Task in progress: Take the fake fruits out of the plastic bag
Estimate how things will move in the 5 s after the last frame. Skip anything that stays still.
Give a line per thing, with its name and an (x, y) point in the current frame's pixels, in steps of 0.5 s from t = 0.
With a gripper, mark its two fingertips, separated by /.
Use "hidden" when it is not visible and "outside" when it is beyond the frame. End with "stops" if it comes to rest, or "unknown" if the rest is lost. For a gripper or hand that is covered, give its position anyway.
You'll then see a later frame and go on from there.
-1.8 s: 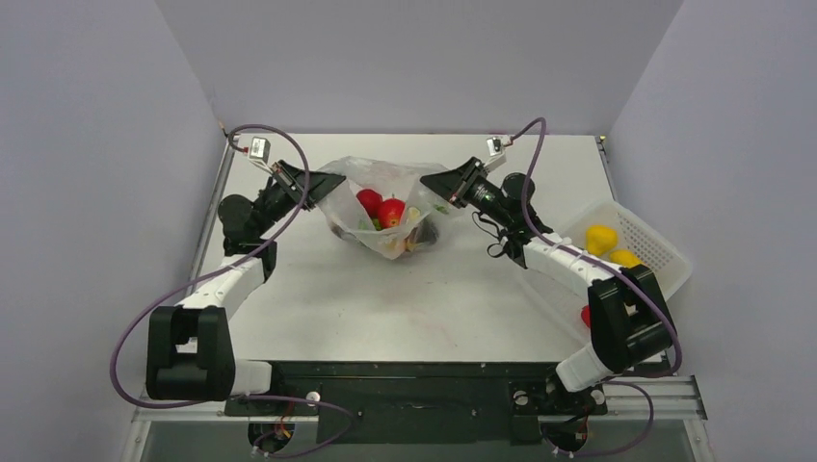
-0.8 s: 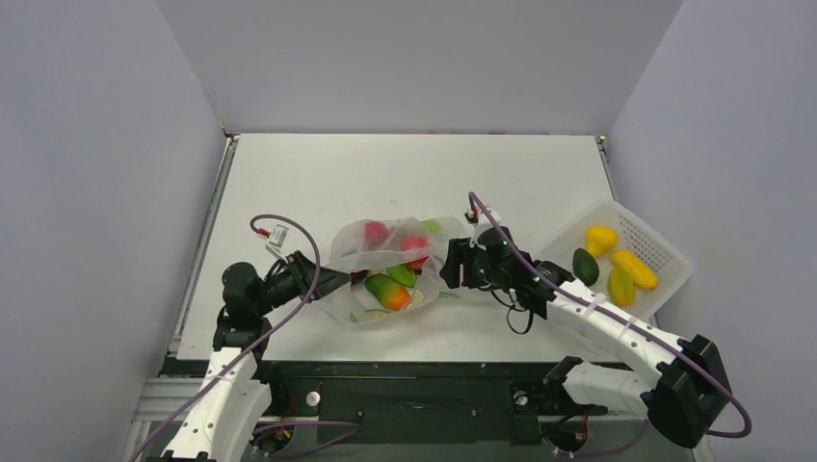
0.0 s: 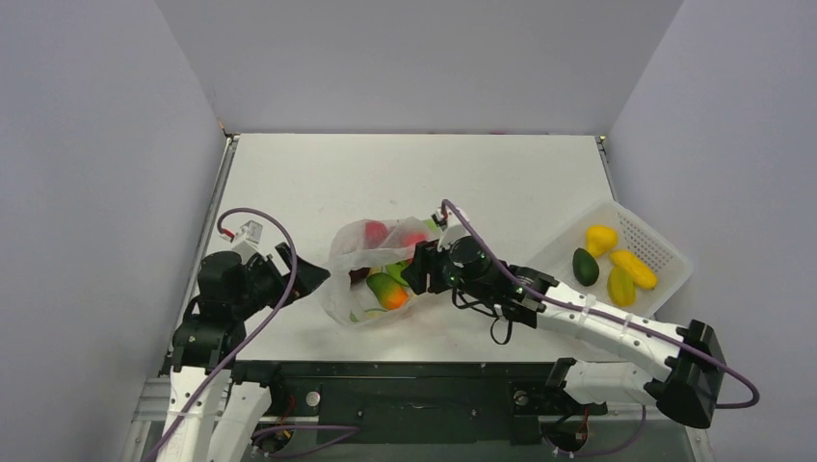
translucent plastic bag: (387, 269) (392, 269) (389, 271) (394, 271) (397, 273) (395, 276) (408, 273) (425, 274) stops
green and orange mango: (387, 291) (388, 291) (388, 291) (387, 291) (387, 291) (388, 293) (393, 295) (399, 296) (402, 298) stops
dark red apple: (359, 273) (359, 273) (359, 273) hidden hidden hidden (378, 274) (380, 274) hidden hidden hidden
robot's left gripper: (306, 283)/(327, 272) (354, 248)/(378, 266) (387, 240)/(404, 273) (381, 242)/(384, 246) (391, 242)/(391, 242) (395, 246)/(395, 246) (392, 246)/(392, 246) (394, 244)/(394, 244) (401, 248)/(401, 248) stops
robot's right gripper: (403, 274)/(419, 269) (416, 301)/(427, 298) (419, 293)/(430, 292) (438, 302)/(439, 302) (416, 302)/(417, 301) (408, 278)/(410, 277) (429, 272)/(430, 272) (445, 279)/(448, 279) (413, 258)/(432, 260) (410, 251)/(437, 253) (403, 244)/(430, 247)

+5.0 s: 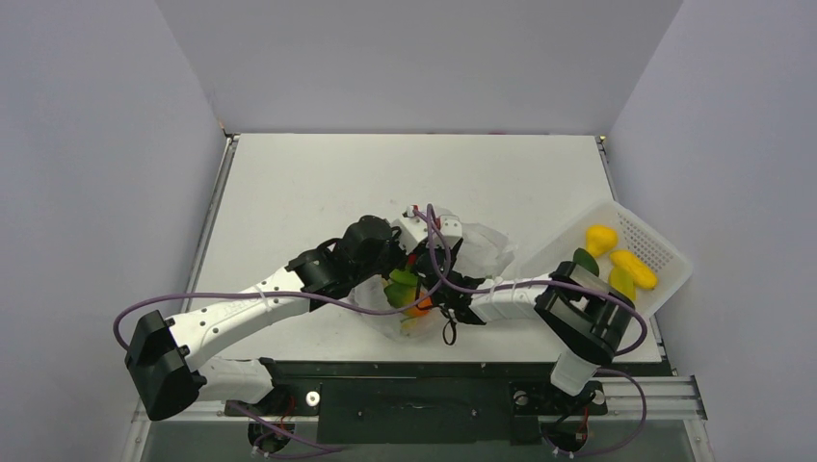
bright red apple: (420, 257) (423, 254) (450, 245) (495, 238) (569, 251) (573, 267) (560, 274) (554, 277) stops
red grape bunch: hidden hidden hidden (411, 254) (411, 254) (412, 255) (415, 257) (419, 261) (422, 263) stops
robot's left gripper: (401, 248)/(401, 248) (398, 247)/(398, 247) (392, 239)/(392, 239) (383, 233)/(383, 233) (382, 232)/(382, 232) (386, 235)/(386, 235) (388, 236)/(388, 236) (405, 249)/(405, 249) (411, 260)/(411, 260) stops
robot's right gripper: (403, 243)/(430, 246) (405, 243)/(428, 245) (416, 245)/(438, 245) (492, 236)/(514, 242) (567, 247)/(589, 266) (565, 268)/(581, 289) (553, 260)/(569, 282) (559, 250)/(581, 274) (501, 230)/(526, 236) (431, 290)/(445, 287) (413, 317)/(426, 313)

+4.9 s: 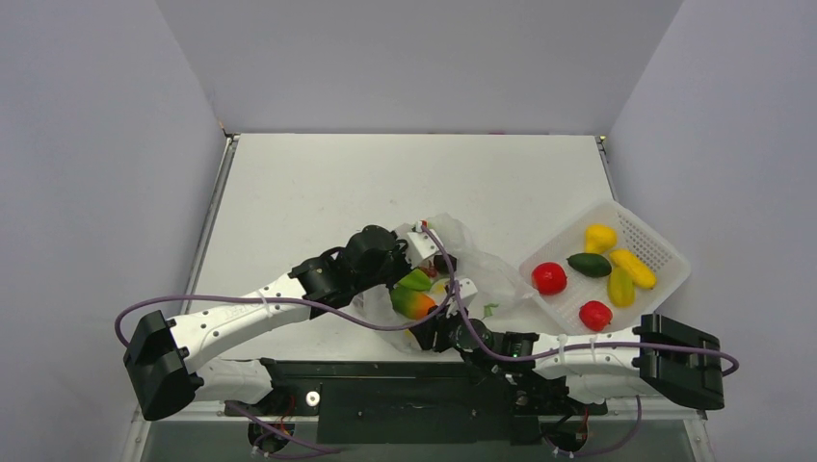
green and orange mango: (412, 302) (411, 302) (412, 304) (418, 302) (440, 289) (476, 274) (544, 263) (595, 271) (583, 292) (576, 296) (576, 296)
robot's right gripper: (412, 324)/(422, 320) (427, 286)/(450, 285) (401, 297)/(429, 290) (407, 298)/(423, 294) (418, 281)/(435, 278) (452, 275)/(467, 273) (534, 251)/(552, 259) (595, 259)/(610, 276) (576, 284)/(586, 300) (576, 265)/(594, 291) (530, 239)/(555, 252)

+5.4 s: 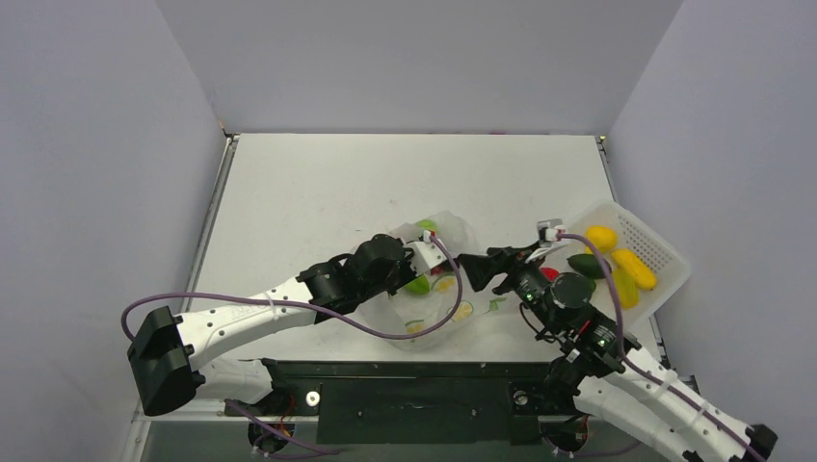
green star fruit: (414, 282) (414, 282) (414, 282) hidden hidden (415, 287) (429, 283) (455, 272) (517, 243) (564, 262) (566, 266)
robot's right gripper: (460, 255)/(483, 251) (413, 296)/(439, 287) (398, 280)/(428, 272) (391, 277)/(417, 271) (398, 272)/(406, 270) (410, 277)/(418, 276) (424, 279)/(431, 278) (456, 270)/(464, 268) (516, 239)/(524, 241) (575, 257)/(581, 264) (556, 260)/(572, 277)

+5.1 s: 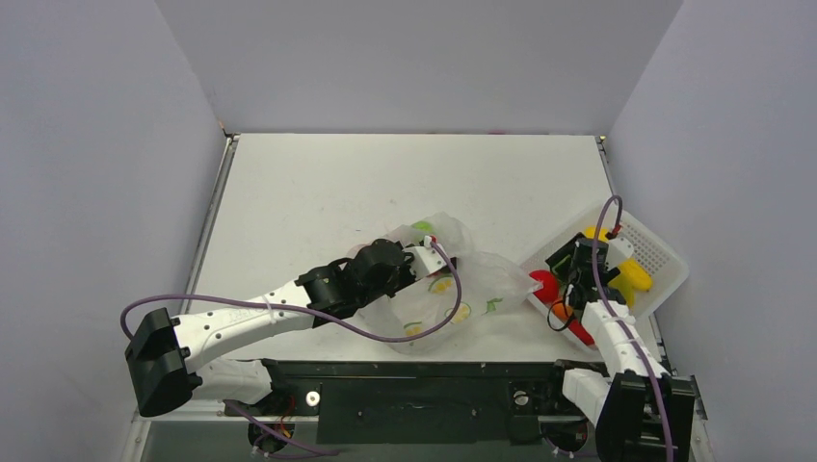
dark red apple: hidden hidden hidden (398, 243) (398, 246) (400, 254) (404, 264) (403, 275) (401, 286) (404, 293) (444, 277)
robot's left gripper: (409, 264)/(409, 264) (404, 256)/(414, 272) (402, 232)/(425, 264) (351, 277)/(382, 286) (367, 308)/(369, 309) (356, 330)/(356, 330) (388, 308)/(388, 308) (392, 313)/(392, 313) (390, 316)/(390, 316) (378, 311)/(378, 311) (373, 313)/(373, 313)
robot's right gripper: (557, 258)/(574, 277) (535, 241)/(558, 255) (502, 240)/(529, 248) (414, 291)/(439, 283) (399, 307)/(420, 302) (392, 310)/(403, 308) (381, 287)/(394, 286) (362, 298)/(384, 295) (352, 301)/(371, 298) (388, 292)/(409, 289) (427, 278)/(449, 276)

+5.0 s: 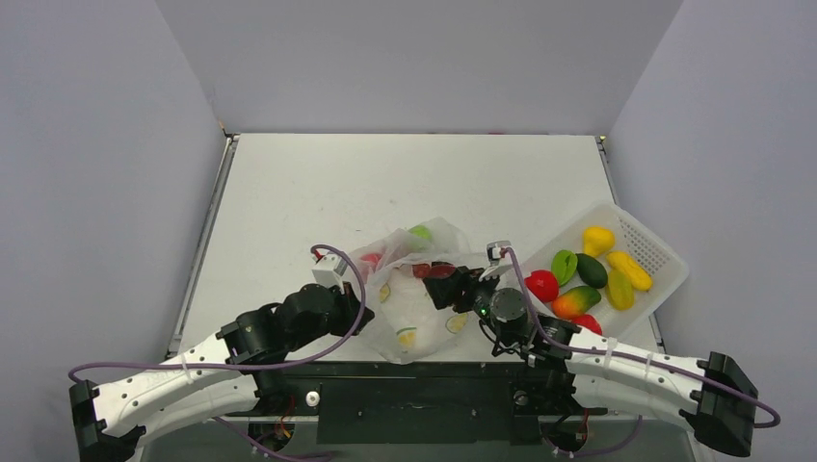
translucent plastic bag: (429, 288) (440, 286) (448, 288) (449, 291) (451, 292) (452, 292) (452, 293) (449, 290) (419, 272) (347, 255) (343, 281)
dark red apple: (440, 277) (479, 271) (445, 279) (448, 261) (538, 249) (583, 267) (582, 273) (578, 273) hidden (583, 273) (580, 273)
pinkish red peach: (371, 265) (394, 267) (410, 269) (410, 268) (410, 267) (410, 267) (410, 267) (407, 265) (388, 255) (330, 239) (337, 253)
light green round fruit: (420, 237) (442, 240) (460, 244) (462, 244) (462, 245) (462, 245) (462, 245) (460, 249) (442, 262) (389, 248) (379, 243)
red grape bunch: (426, 271) (446, 273) (453, 276) (453, 278) (455, 280) (456, 281) (456, 281) (451, 279) (423, 269) (361, 254) (354, 258)
small dark round fruit: hidden (456, 269) hidden (480, 281) (479, 282) (477, 283) (477, 283) (474, 284) (449, 286) (380, 283) hidden
robot's left gripper: (373, 313)/(373, 313) (375, 315)/(375, 315) (380, 314)/(380, 314) (378, 312)/(378, 312) (378, 312)/(378, 312) (378, 313)/(378, 313) (378, 314)/(378, 314) (376, 312)/(376, 312) (331, 238)/(331, 238) (293, 201)/(293, 201) (339, 275)/(339, 275)
robot's right gripper: (428, 278)/(450, 276) (484, 264)/(509, 265) (424, 286)/(446, 281) (415, 268)/(438, 256) (572, 223)/(597, 243) (569, 263)/(586, 284) (589, 255)/(610, 284) (565, 229)/(593, 251) (487, 224)/(520, 229) (425, 245)/(461, 239) (350, 306)/(372, 287)

